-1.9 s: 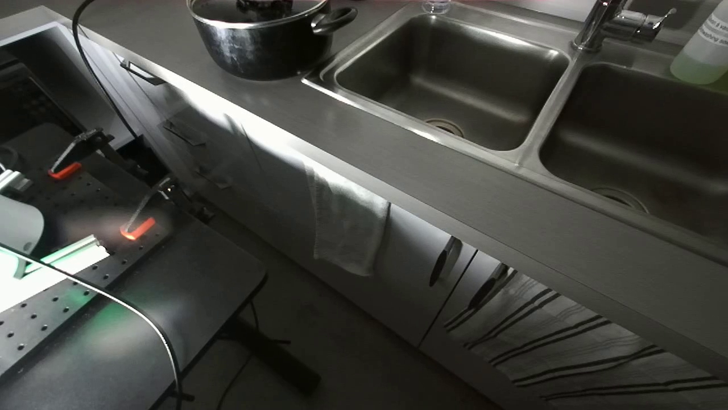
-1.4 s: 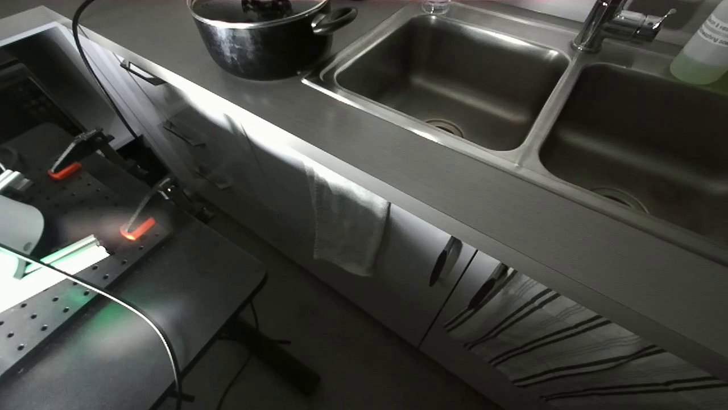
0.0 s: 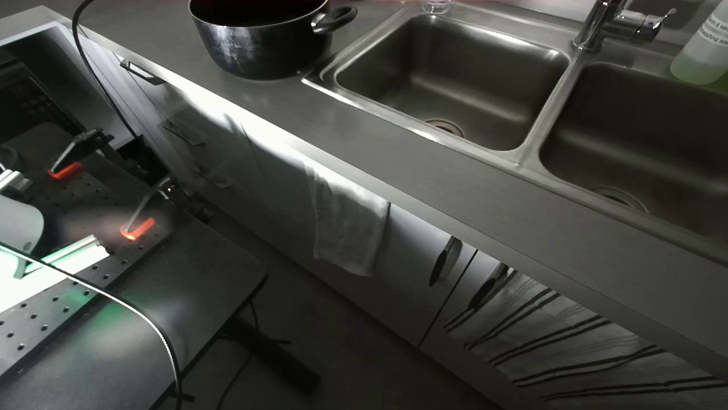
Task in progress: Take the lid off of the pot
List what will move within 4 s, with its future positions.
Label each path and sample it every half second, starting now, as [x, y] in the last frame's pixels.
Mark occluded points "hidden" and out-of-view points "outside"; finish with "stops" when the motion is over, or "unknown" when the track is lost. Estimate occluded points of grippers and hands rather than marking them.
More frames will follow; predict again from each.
glass pot lid: hidden hidden hidden hidden [123, 17] [147, 27] [162, 25] [167, 27] [172, 30]

